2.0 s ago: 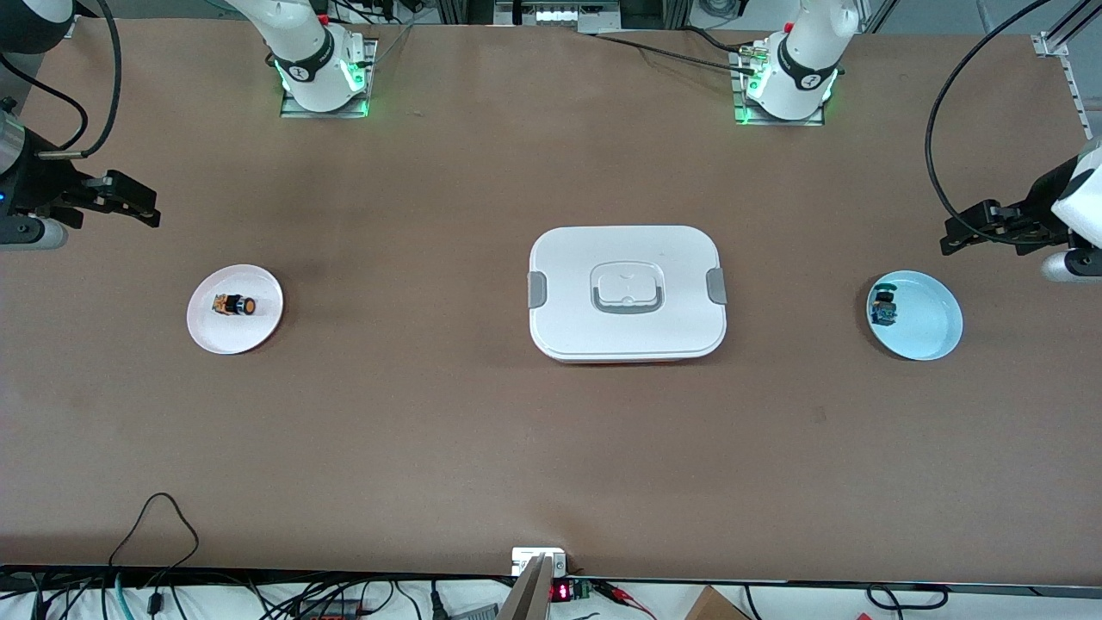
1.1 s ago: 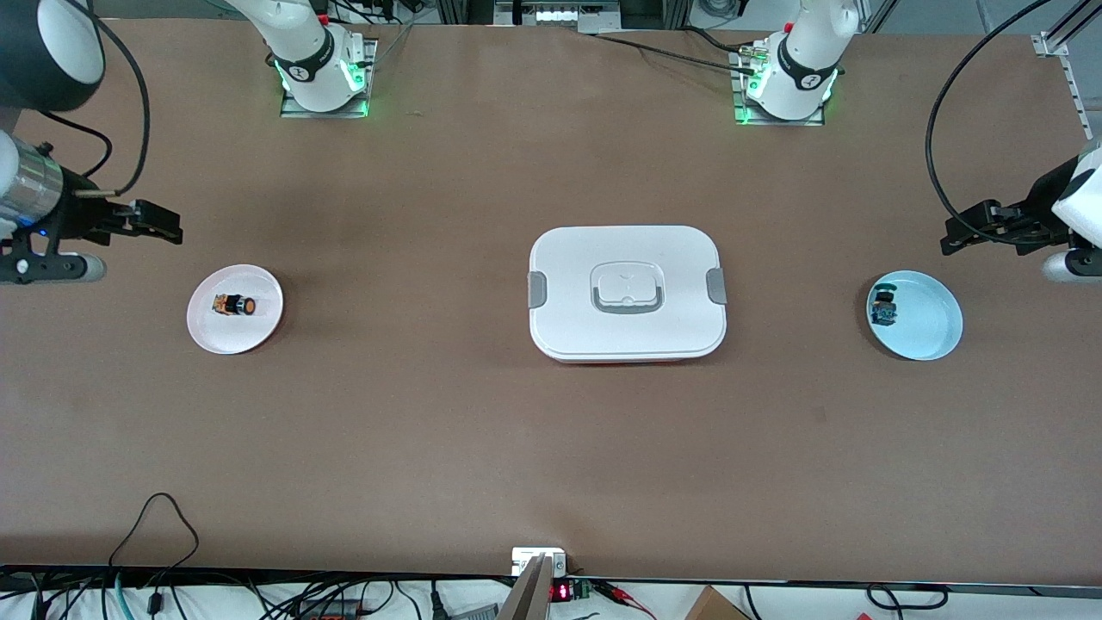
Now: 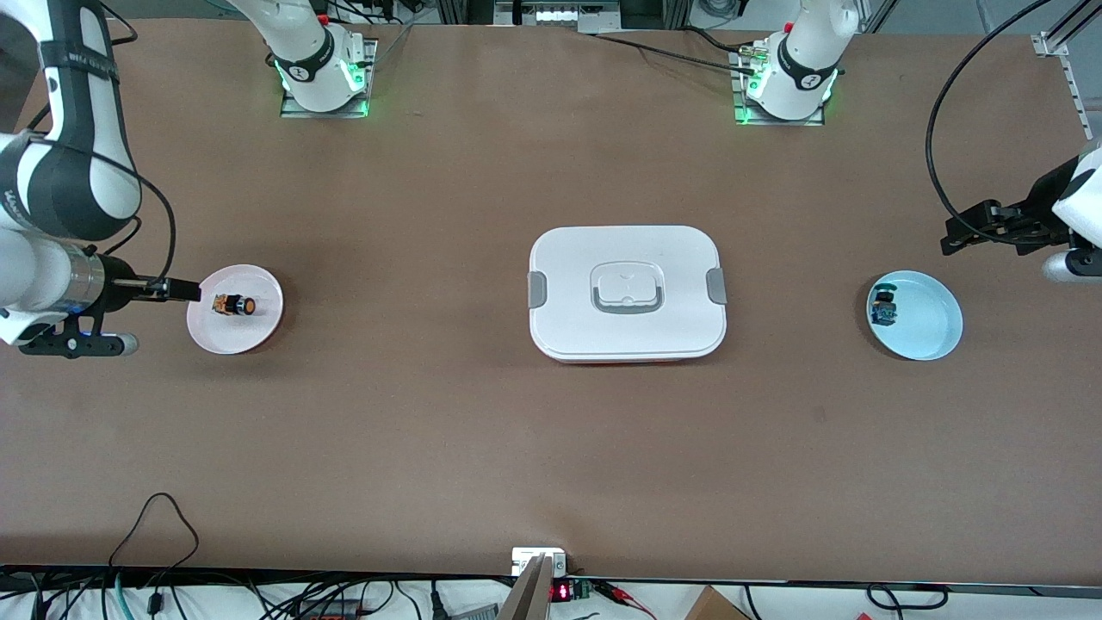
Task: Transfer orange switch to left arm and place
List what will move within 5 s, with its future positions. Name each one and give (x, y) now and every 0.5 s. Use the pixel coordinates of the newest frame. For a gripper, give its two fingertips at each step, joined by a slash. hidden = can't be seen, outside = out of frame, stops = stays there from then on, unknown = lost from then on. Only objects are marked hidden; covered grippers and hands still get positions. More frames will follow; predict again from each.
robot's right gripper: (139, 292)/(195, 294) (162, 296)/(211, 295) (169, 305)/(216, 301) (184, 307)/(230, 304) (190, 306)/(236, 304) (199, 300)/(243, 299) (206, 298)/(249, 297) (209, 299)/(251, 301) (212, 299)/(252, 301) (215, 299)/(253, 300) (222, 298)/(253, 299)

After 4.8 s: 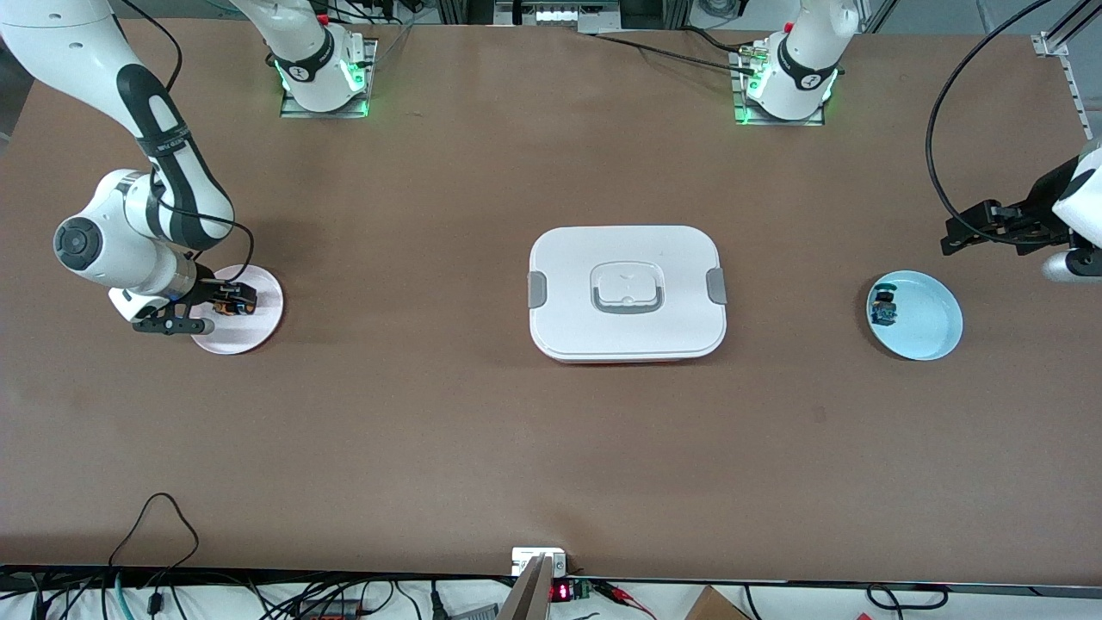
orange and black switch: (234, 305) (231, 297) (227, 289) (266, 276) (347, 249) (454, 203) (572, 151) (610, 153) (638, 160) (639, 167) (641, 171)
robot's left gripper: (946, 248)/(1014, 249) (946, 248)/(1014, 249) (945, 248)/(1014, 249) (956, 248)/(1023, 250) (935, 253)/(996, 255) (920, 198)/(930, 210) (853, 224)/(829, 230) (721, 199)/(713, 205) (664, 180)/(664, 188) (663, 142)/(664, 160) (656, 144)/(659, 166)
robot's right gripper: (219, 300)/(250, 301) (220, 294)/(252, 291) (207, 294)/(242, 285) (243, 289)/(278, 270) (335, 267)/(358, 229) (467, 218)/(478, 166) (572, 175)/(576, 120) (626, 187)/(627, 131) (643, 191)/(643, 135) (643, 200)/(645, 144) (644, 200)/(646, 144)

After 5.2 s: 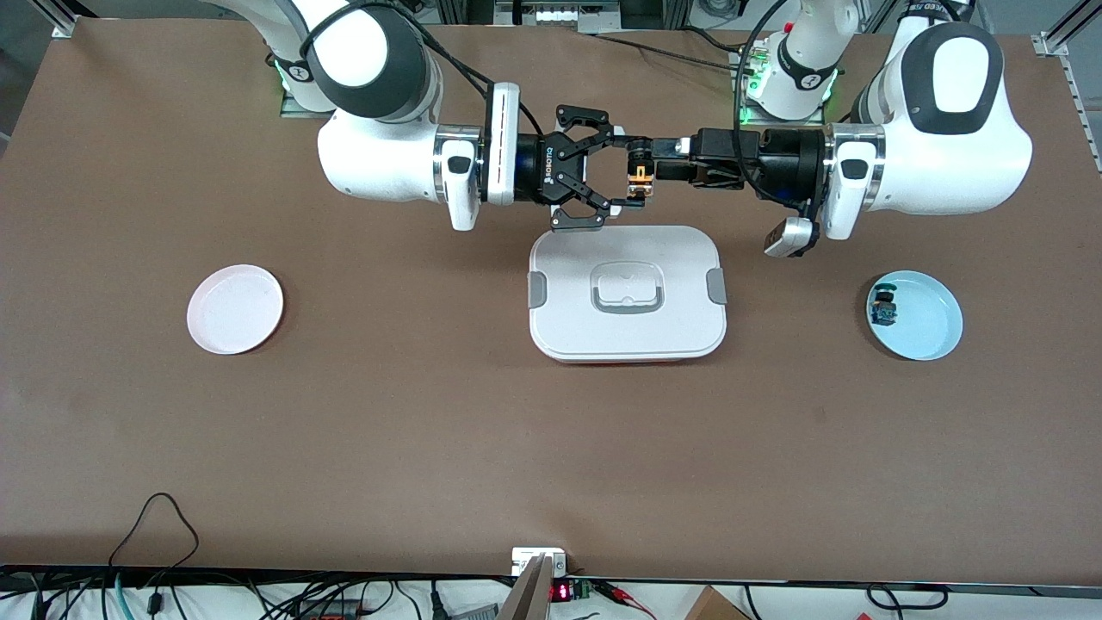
orange and black switch: (641, 172) (639, 174) (639, 175) (656, 178) (686, 182) (816, 199) (886, 243) (942, 292) (934, 308) (925, 316) (926, 317)
robot's left gripper: (653, 148)/(656, 170) (631, 156)/(636, 171) (630, 161)/(633, 172) (634, 165)/(637, 175) (666, 169)/(671, 181) (810, 186)/(822, 194) (914, 232)/(937, 235) (932, 285)/(953, 289) (924, 301)/(945, 307) (915, 312)/(936, 315) (914, 312)/(945, 315)
robot's right gripper: (643, 201)/(645, 146) (642, 202)/(644, 147) (642, 204)/(644, 149) (637, 210)/(640, 142) (615, 230)/(620, 156) (507, 259)/(504, 187) (416, 253)/(409, 189) (350, 255)/(365, 211) (291, 244)/(331, 223) (181, 241)/(239, 223) (121, 258)/(185, 249)

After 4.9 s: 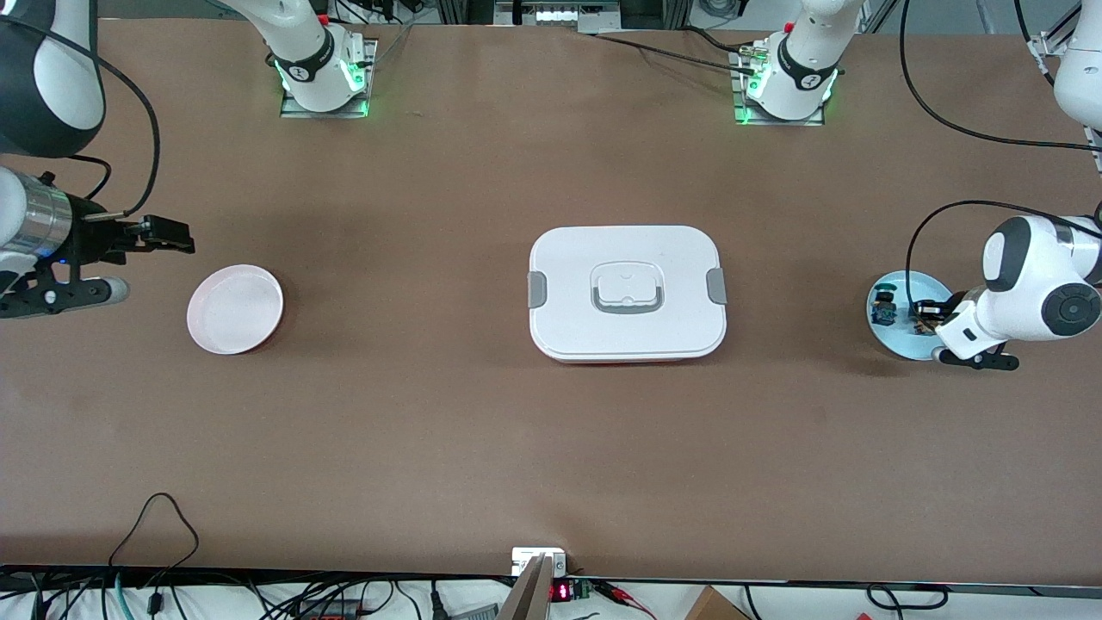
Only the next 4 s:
robot's left gripper: (914, 312)/(941, 315) (935, 322)/(986, 325) (960, 327)/(1020, 332) (951, 310)/(1013, 318) (958, 286)/(1019, 291) (940, 262)/(1002, 267) (933, 240)/(996, 244) (937, 238)/(1000, 242) (949, 236)/(1016, 239)
robot's right gripper: (126, 257)/(189, 246) (106, 259)/(170, 254) (97, 260)/(160, 256) (108, 263)/(170, 259) (123, 241)/(188, 238) (95, 233)/(162, 231) (88, 226)/(157, 224) stops

